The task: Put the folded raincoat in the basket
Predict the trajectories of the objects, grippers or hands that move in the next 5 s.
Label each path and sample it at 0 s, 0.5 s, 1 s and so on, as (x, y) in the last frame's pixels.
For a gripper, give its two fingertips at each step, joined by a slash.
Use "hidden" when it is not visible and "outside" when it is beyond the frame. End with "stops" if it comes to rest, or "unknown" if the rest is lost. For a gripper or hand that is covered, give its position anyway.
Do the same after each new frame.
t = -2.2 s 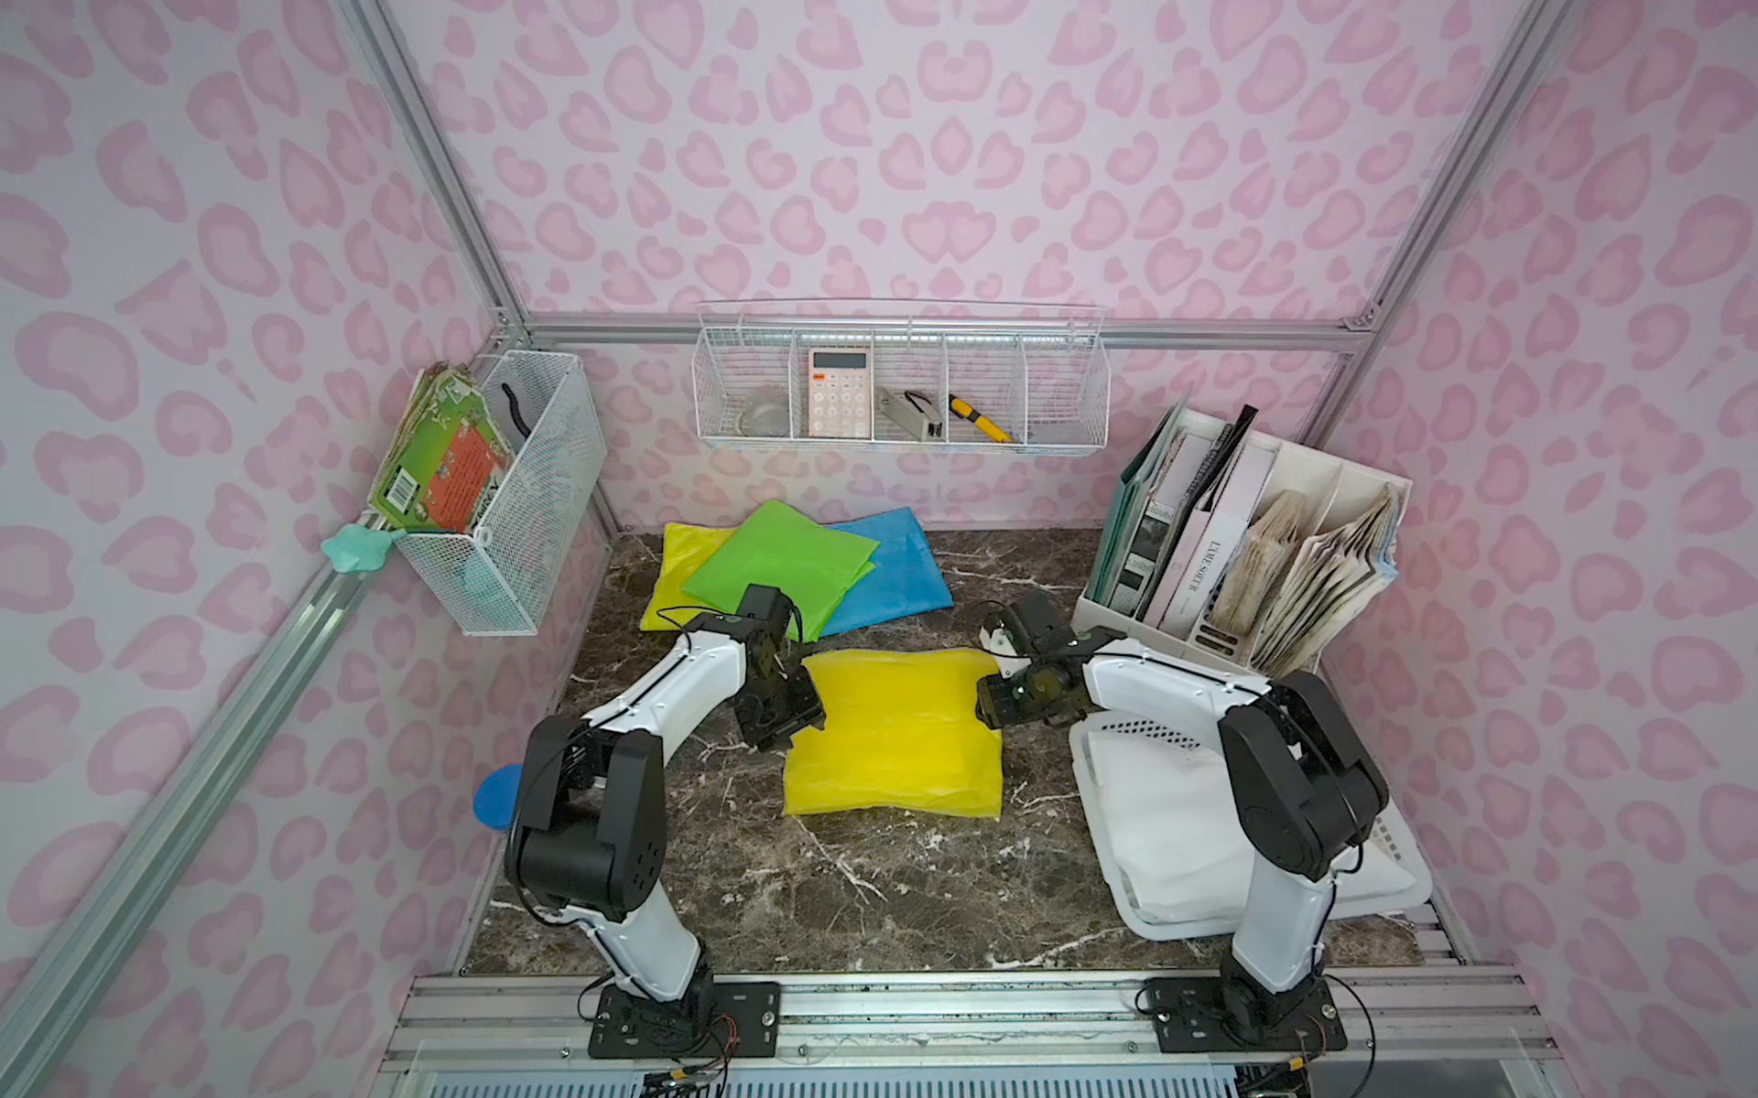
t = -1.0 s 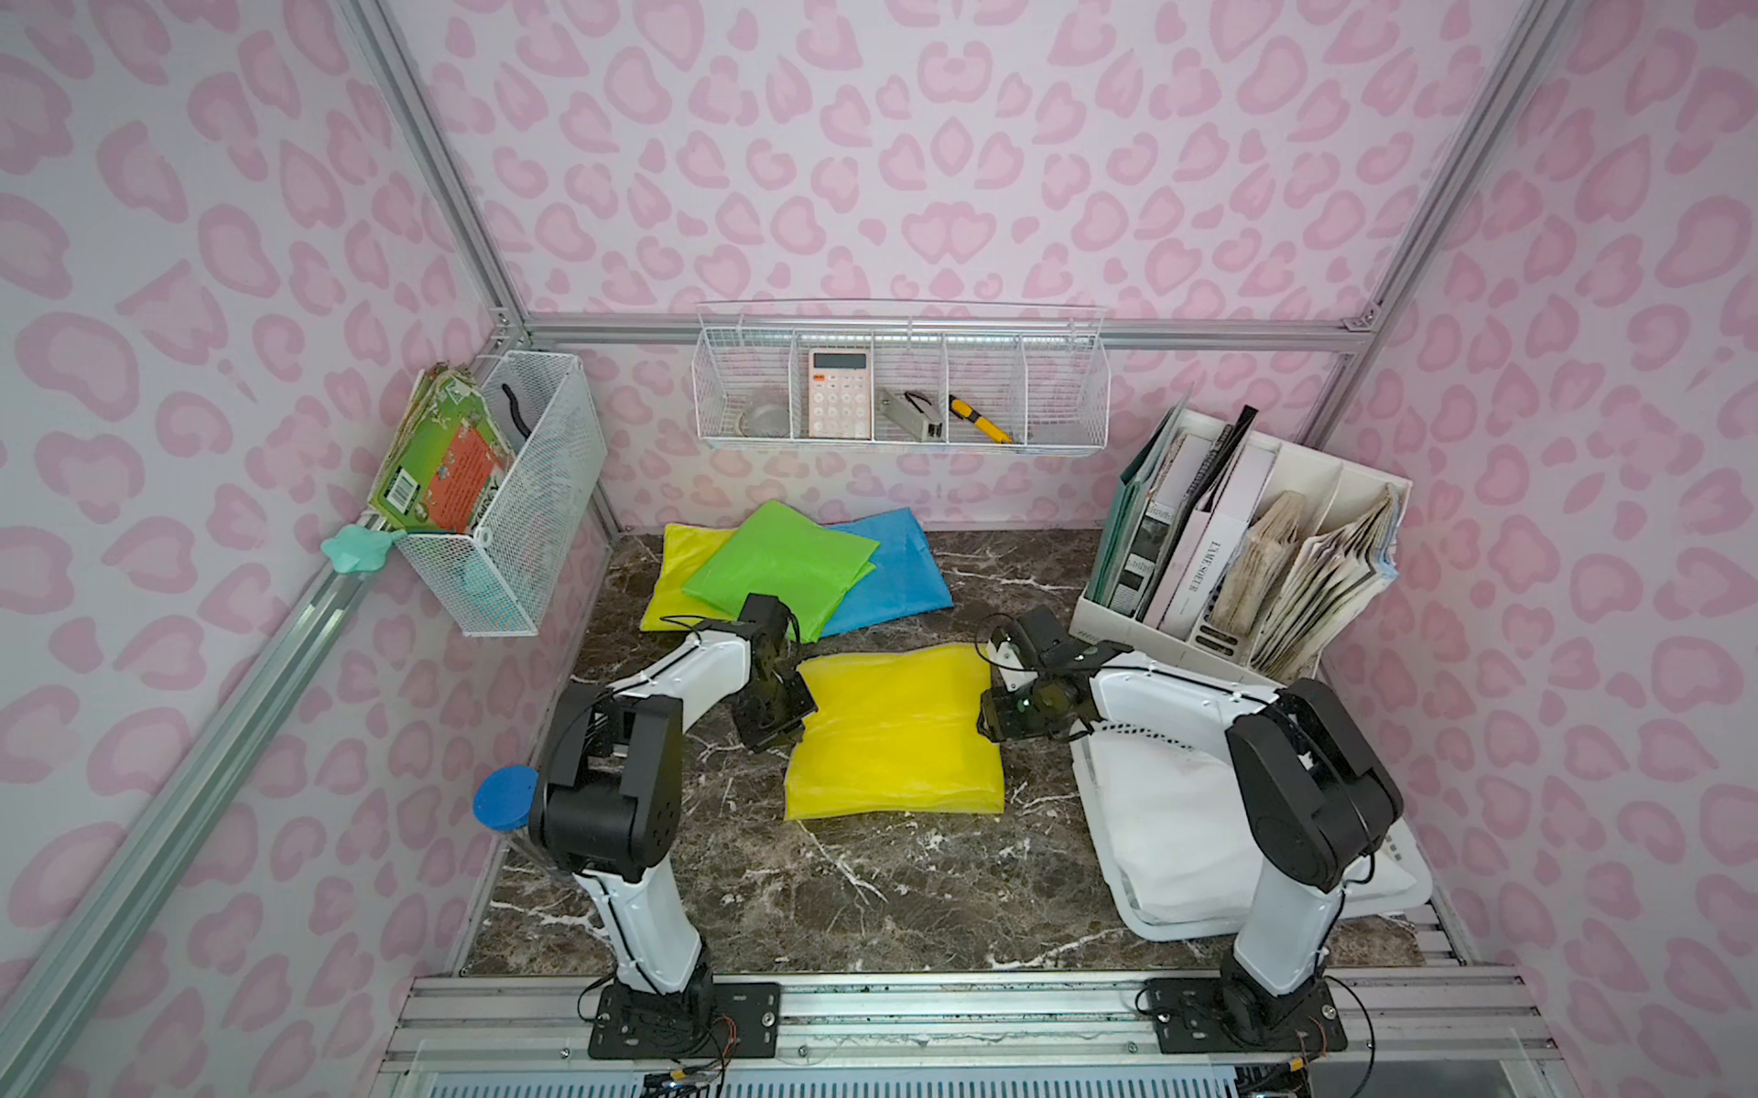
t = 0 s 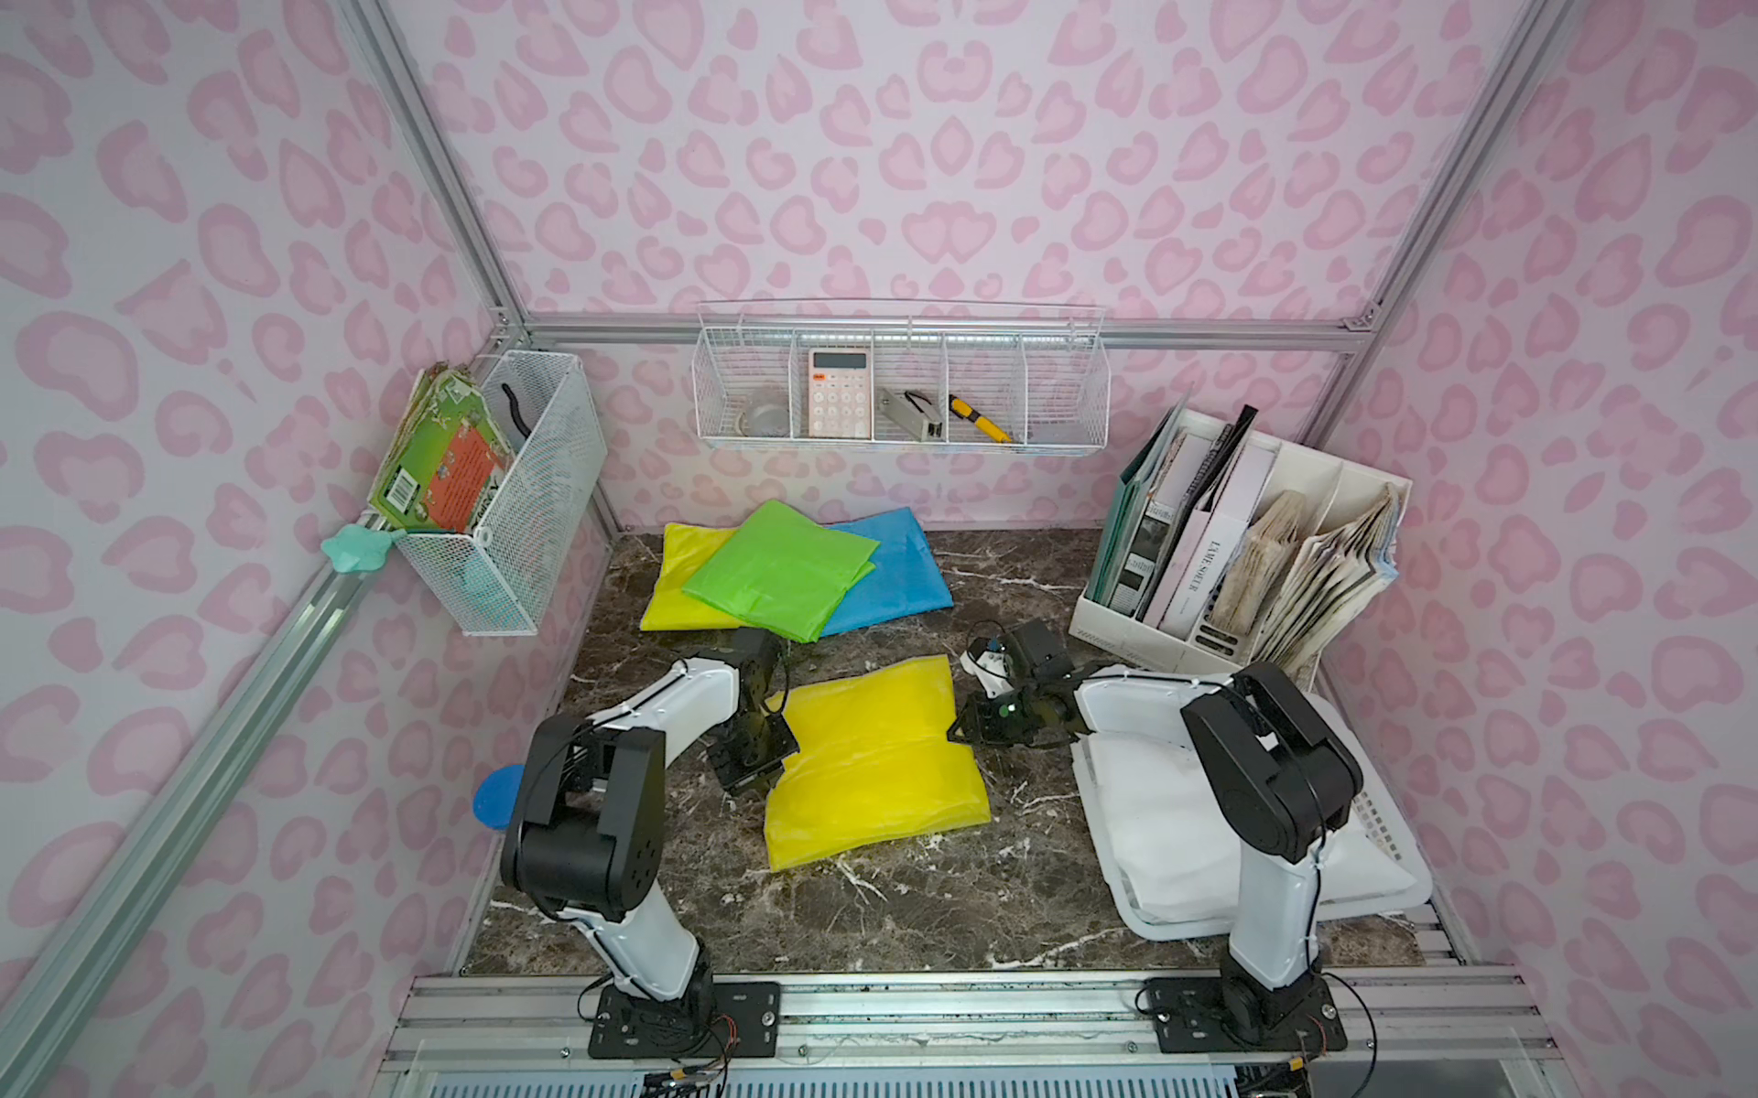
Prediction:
large yellow folded raincoat: (876, 760) (885, 760) (892, 760) (889, 759) (898, 754) (953, 748) (988, 762) (965, 798) (829, 795) (835, 788) (935, 780)
white plastic basket: (1244, 804) (1244, 804) (1244, 804) (1244, 804) (1244, 804) (1244, 804) (1246, 805) (1216, 804) (1046, 791) (978, 785) (978, 785)
white folded raincoat: (1239, 821) (1239, 821) (1239, 821) (1239, 821) (1239, 821) (1239, 821) (1241, 821) (1211, 818) (1045, 804) (978, 799) (978, 799)
robot's left gripper: (771, 786)/(772, 785) (759, 792)/(784, 778) (781, 786)/(803, 771) (782, 783)/(802, 770) (789, 767)/(791, 765) (820, 730)/(822, 729) (889, 775)/(891, 774) (874, 788)/(876, 787) (764, 774)/(766, 773) (731, 754)/(733, 753) (850, 789)/(852, 788)
robot's right gripper: (948, 737)/(955, 737) (967, 732)/(969, 732) (969, 735)/(971, 735) (968, 736)/(970, 736) (961, 739)/(964, 739) (1010, 674)/(1012, 674) (1096, 753)/(1098, 753) (1065, 795)/(1067, 795) (884, 771)/(886, 771) (891, 690)/(893, 691) (1024, 704)/(1026, 704)

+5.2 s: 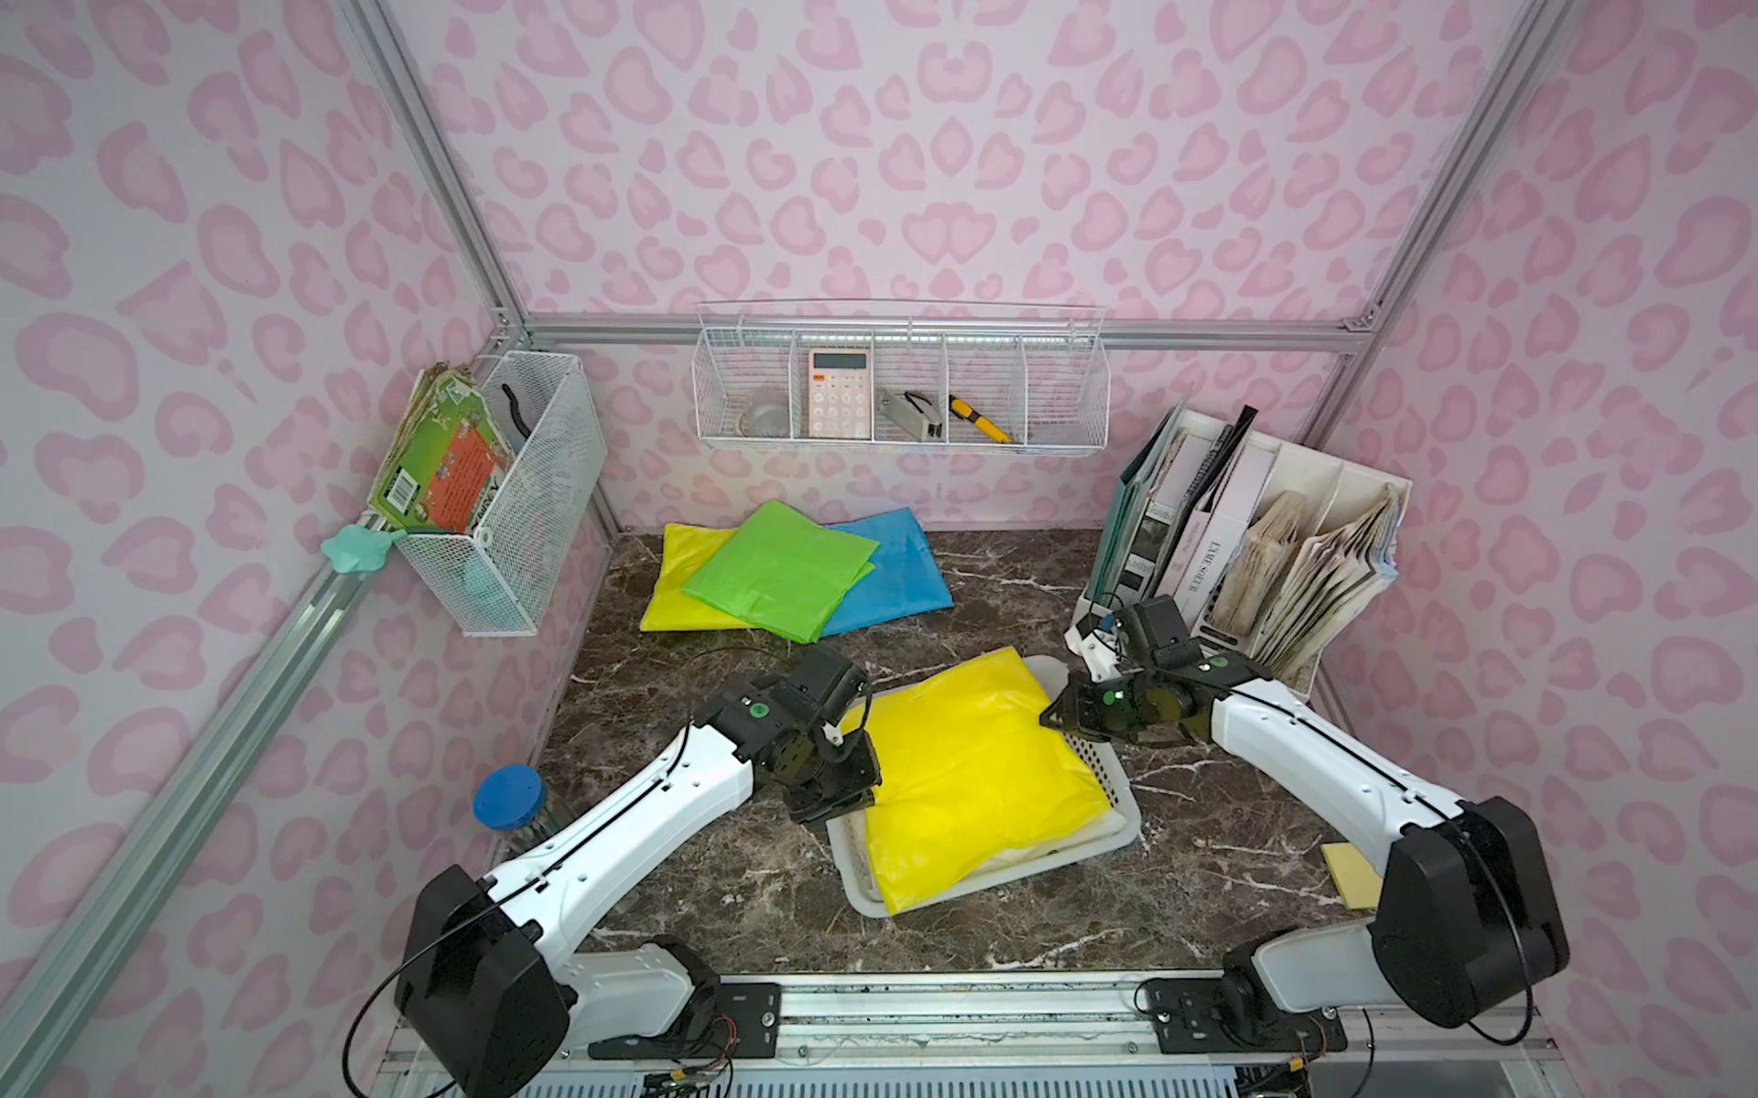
robot's left gripper: (869, 800)/(871, 799) (872, 807)/(874, 807) (874, 823)/(876, 822) (854, 822)/(875, 814) (901, 835)/(902, 835) (893, 886)/(894, 885) (913, 797)/(914, 797) (888, 786)/(894, 785) (741, 773)/(800, 745) (721, 716)/(765, 681) (747, 660)/(775, 627)
robot's right gripper: (1041, 720)/(1043, 720) (1052, 728)/(1054, 728) (1058, 747)/(1061, 748) (1050, 733)/(1070, 737) (1032, 764)/(1040, 764) (1049, 811)/(1053, 811) (1004, 717)/(1008, 717) (1028, 699)/(1036, 699) (987, 677)/(1014, 676) (966, 679)/(996, 675) (976, 704)/(1006, 700)

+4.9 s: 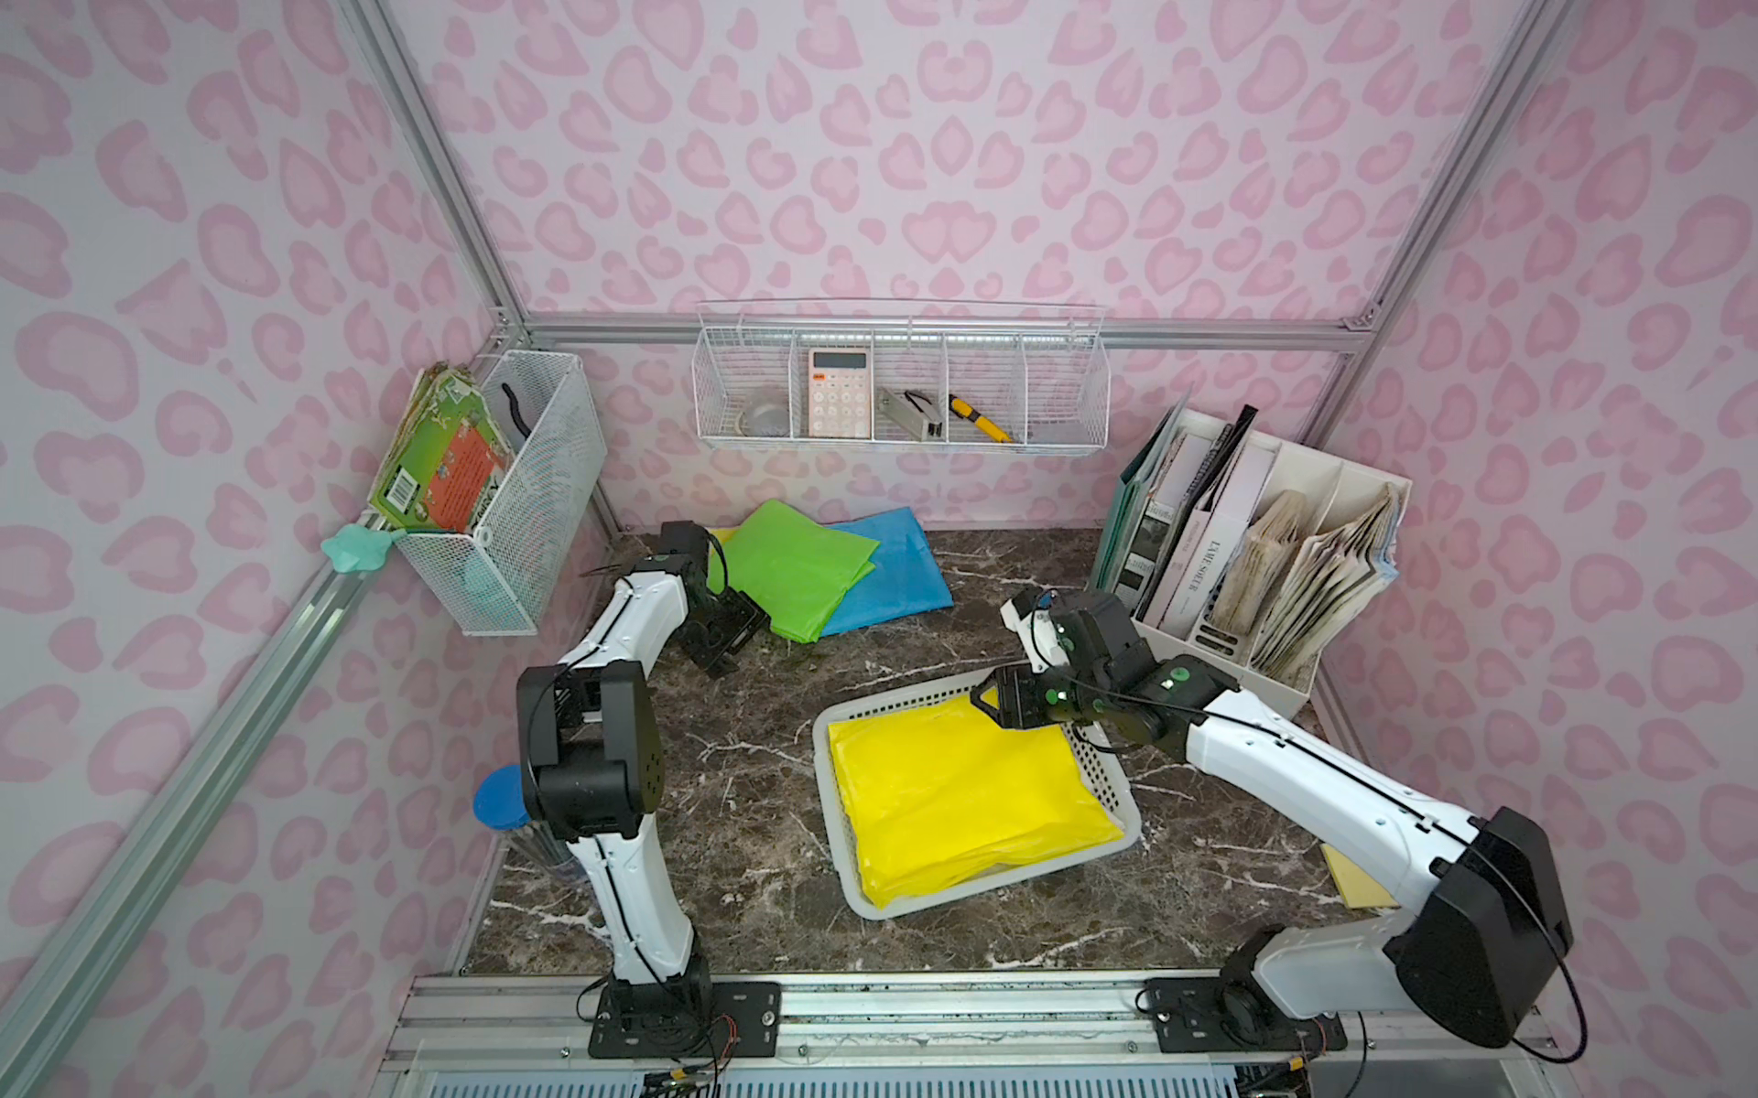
large yellow folded raincoat: (967, 793) (967, 793) (967, 793) (967, 793) (967, 793) (967, 793) (1021, 783) (1033, 780) stops
green folded raincoat: (783, 568) (784, 570) (788, 574) (776, 651) (767, 714) (772, 714) (780, 720) (791, 716) (796, 705) (796, 713) (802, 737)
white plastic basket: (978, 785) (978, 785) (978, 785) (978, 785) (978, 785) (978, 785) (1027, 776) (1041, 774) stops
robot's left gripper: (740, 665)/(770, 631) (767, 651)/(788, 622) (782, 636)/(783, 635) (720, 745)/(745, 716) (790, 713)/(800, 704) (811, 764)/(813, 763) (891, 702)/(893, 702) (819, 761)/(826, 757) (792, 836)/(799, 831) (774, 837)/(781, 832) (747, 813)/(754, 808)
robot's right gripper: (973, 697)/(1002, 693) (976, 714)/(1006, 711) (979, 713)/(1009, 709) (982, 722)/(1012, 718) (964, 714)/(993, 709) (985, 701)/(1015, 697) (1023, 685)/(1054, 684) (959, 649)/(984, 647) (838, 659)/(852, 655) (837, 718)/(849, 713) (836, 799)/(848, 791)

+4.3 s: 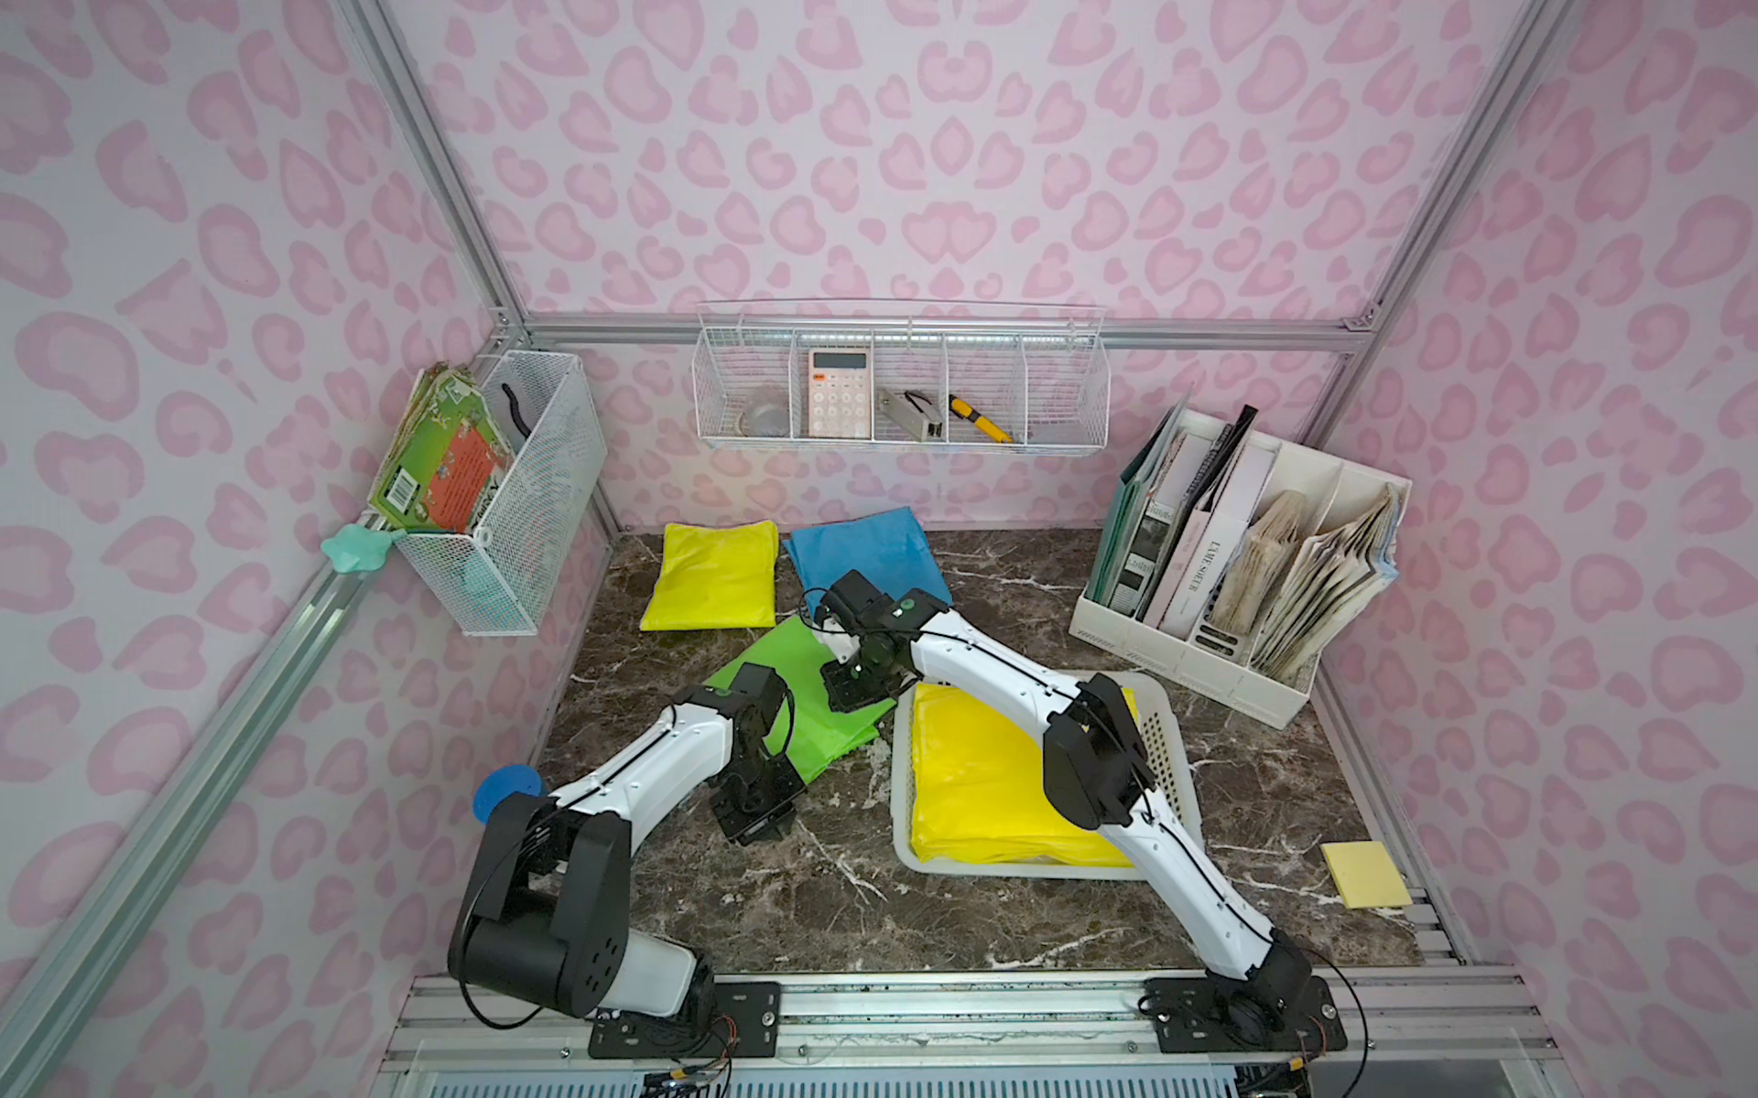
large yellow folded raincoat: (1033, 780) (1035, 781) (1038, 782) (1038, 782) (1038, 782) (1066, 791) (1080, 796) stops
green folded raincoat: (794, 705) (800, 729) (806, 753) (811, 760) (817, 766) (826, 776) (830, 781) (830, 786) (830, 787) (833, 775) (837, 772)
white plastic basket: (1041, 774) (1045, 775) (1048, 776) (1049, 777) (1049, 777) (1077, 788) (1090, 793) stops
robot's left gripper: (781, 837)/(788, 832) (759, 824)/(765, 818) (732, 782)/(738, 777) (752, 849)/(774, 826) (771, 860)/(790, 839) (744, 811)/(765, 791) (738, 833)/(760, 813) (739, 840)/(760, 822) (739, 840)/(759, 822) (734, 837)/(763, 810) (748, 832)/(772, 808)
robot's right gripper: (832, 704)/(845, 699) (833, 765)/(846, 758) (813, 790)/(833, 778) (818, 682)/(851, 669) (811, 701)/(840, 689) (857, 762)/(895, 750) (847, 718)/(883, 712) (841, 733)/(875, 726) (860, 744)/(884, 740) (866, 733)/(868, 733) (876, 734)/(878, 733)

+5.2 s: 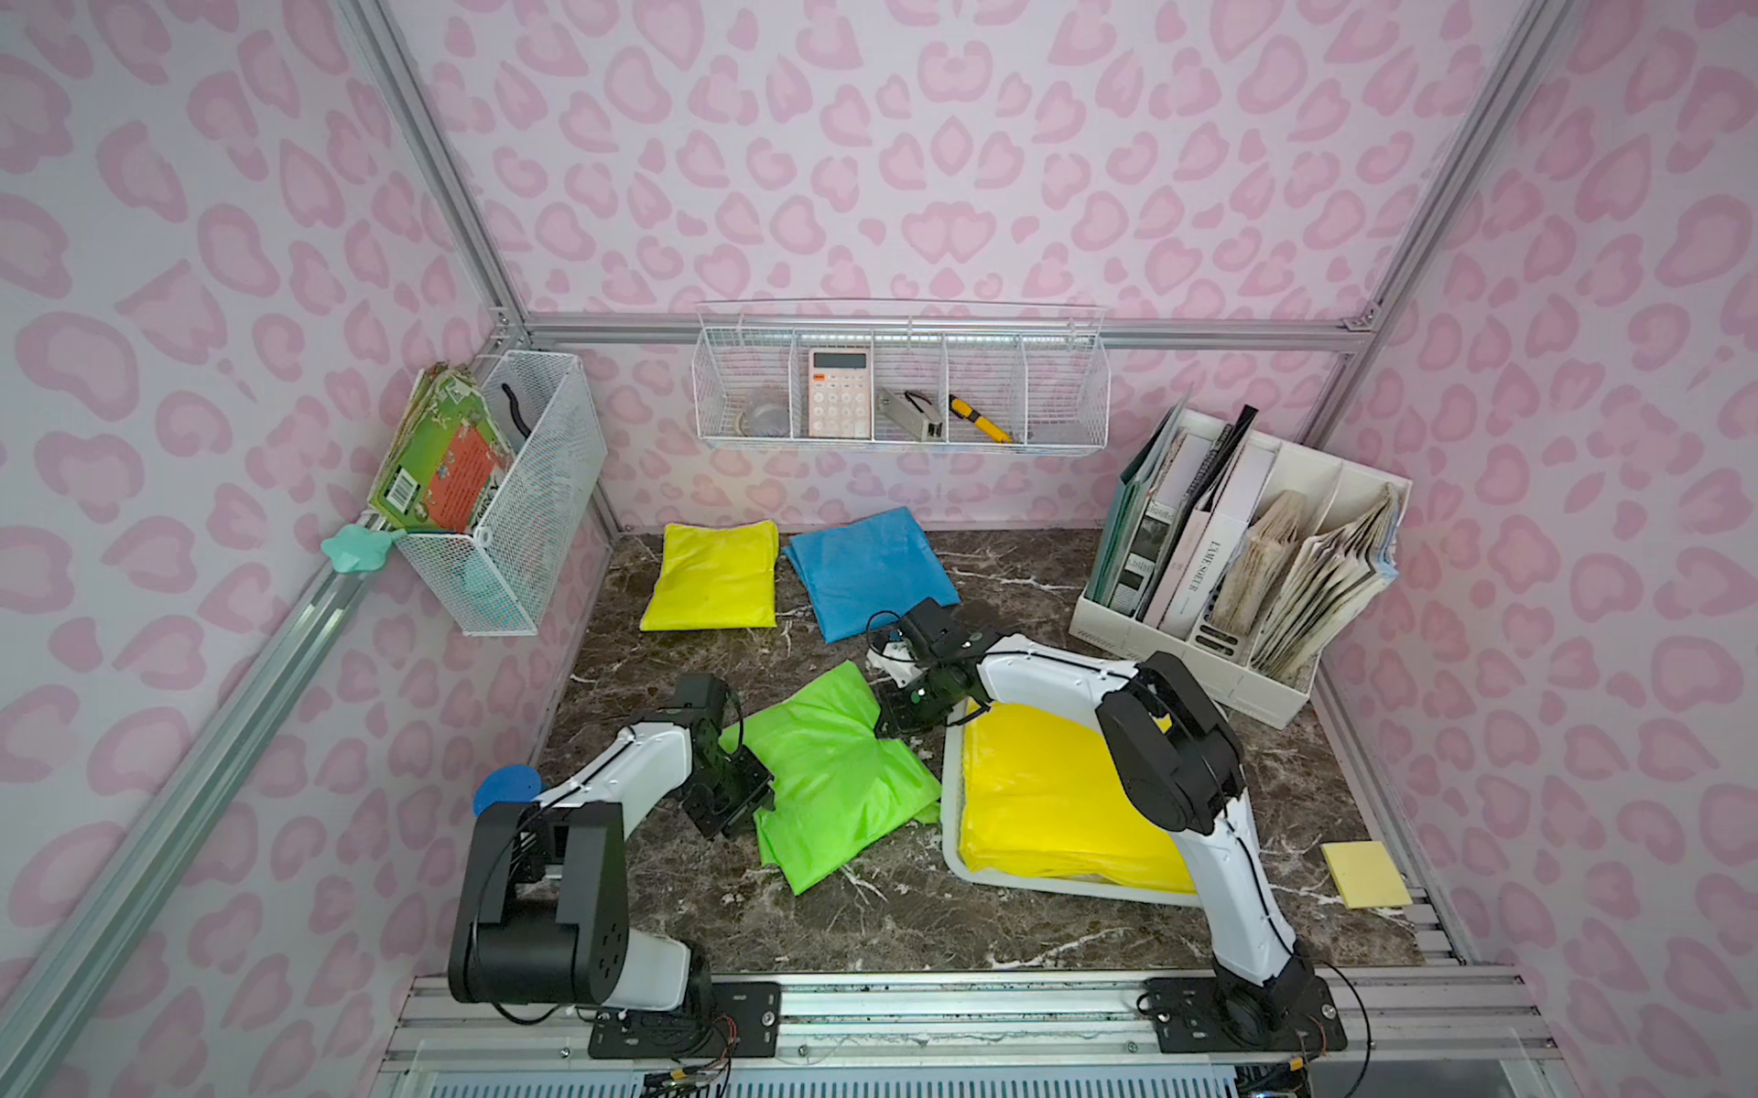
large yellow folded raincoat: (1085, 793) (1085, 793) (1085, 793) (1084, 794) (1060, 799) (949, 801) stops
green folded raincoat: (838, 774) (809, 751) (863, 686) (1044, 731) (1035, 789) (920, 793) (946, 798) stops
white plastic basket: (1096, 793) (1096, 793) (1096, 793) (1095, 794) (1070, 797) (953, 801) stops
robot's left gripper: (757, 825)/(773, 808) (739, 777)/(741, 776) (773, 723)/(774, 722) (971, 740)/(973, 740) (950, 788)/(952, 787) (822, 807)/(824, 806) (857, 810)/(859, 809) (848, 824)/(857, 820) (859, 807)/(860, 806) (874, 863)/(876, 862) (880, 791)/(881, 791)
robot's right gripper: (876, 735)/(878, 735) (858, 721)/(860, 721) (924, 640)/(926, 639) (1132, 714)/(1134, 715) (1112, 774)/(1114, 775) (980, 768)/(982, 768) (1012, 760)/(1014, 760) (1012, 781)/(1024, 784) (1005, 766)/(1020, 766) (1014, 826)/(1023, 826) (998, 744)/(1009, 744)

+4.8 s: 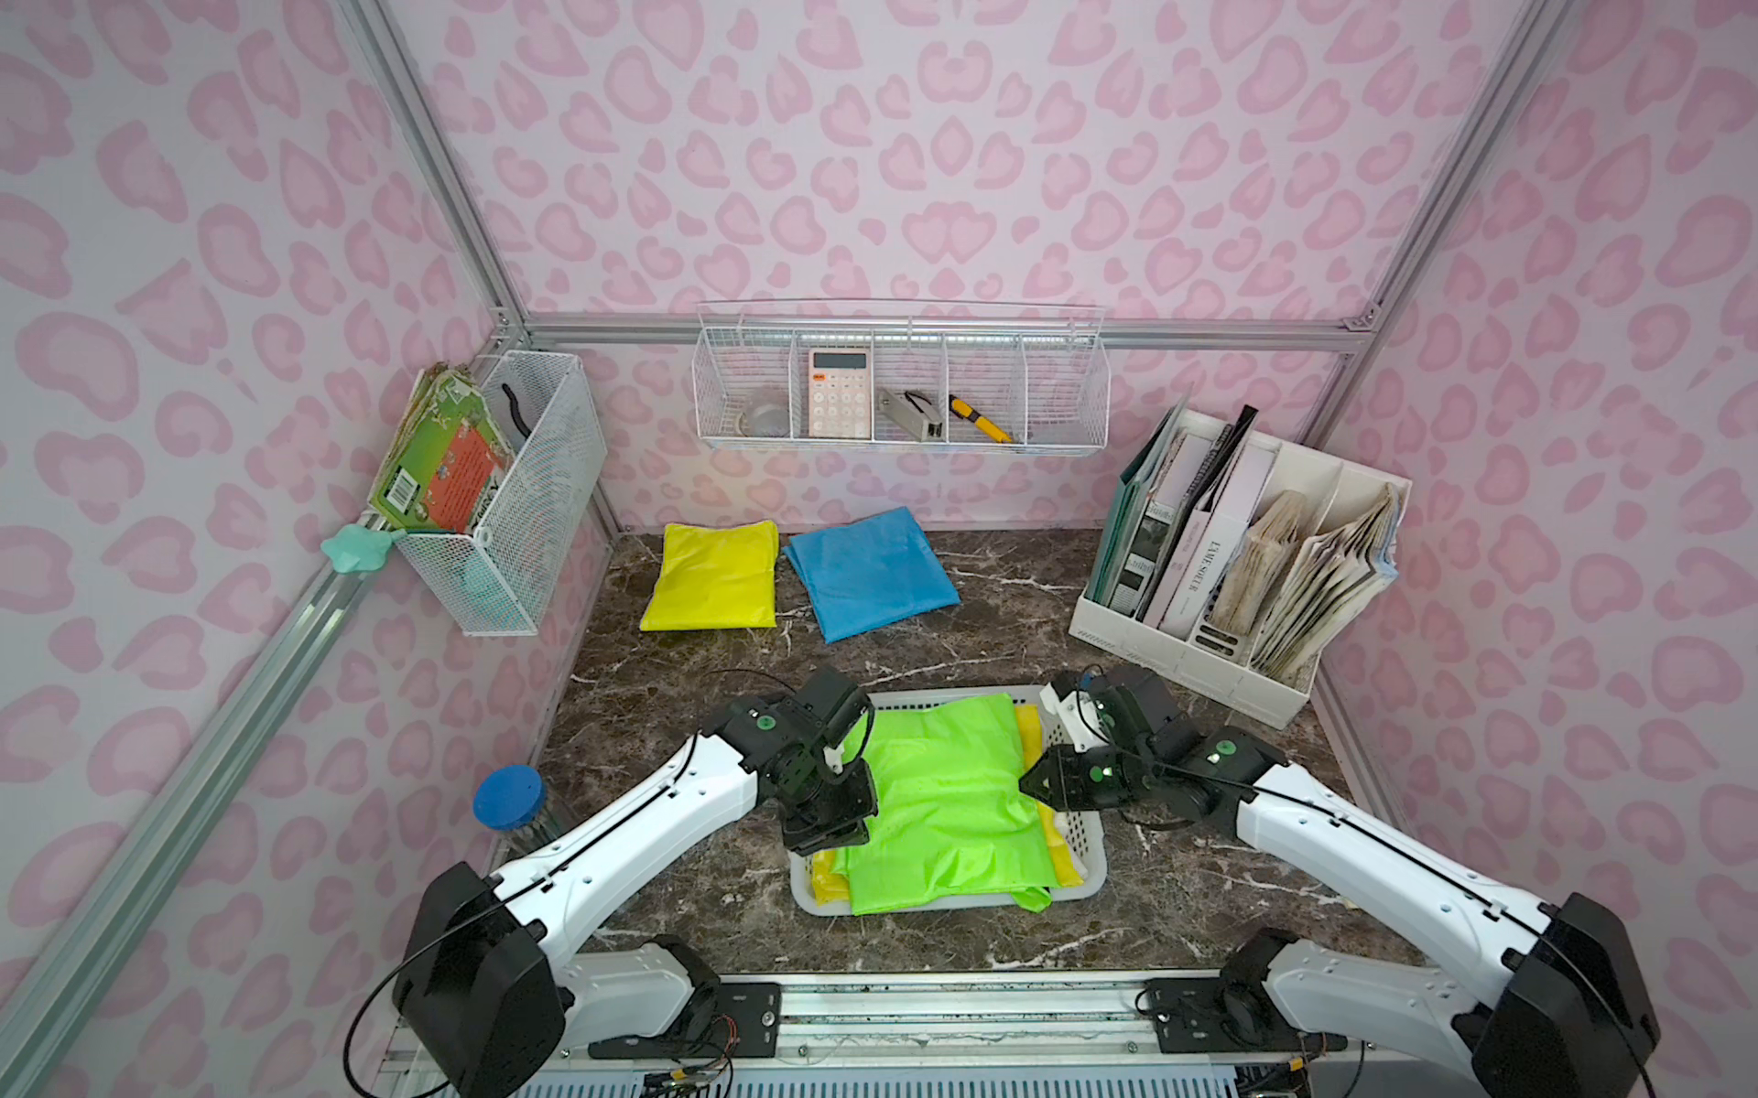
blue folded raincoat: (871, 571) (871, 571) (871, 571) (872, 574) (881, 589) (890, 604) (905, 606) (910, 607) (894, 604) (919, 613) (926, 615)
robot's left gripper: (866, 838)/(867, 837) (874, 767)/(876, 766) (816, 709)/(840, 694) (802, 642)/(826, 621) (825, 629)/(838, 616) (862, 670)/(863, 669) (896, 712)/(911, 696) (901, 713)/(918, 697) (850, 709)/(870, 693) (797, 663)/(819, 644) (820, 599)/(842, 585)
robot's right gripper: (1020, 785)/(1030, 785) (973, 724)/(980, 725) (1004, 699)/(1023, 701) (998, 702)/(1022, 704) (996, 694)/(1022, 695) (984, 665)/(1013, 670) (979, 635)/(1012, 648) (951, 639)/(977, 654) (943, 635)/(945, 636) (988, 637)/(988, 637) (995, 643)/(995, 643)

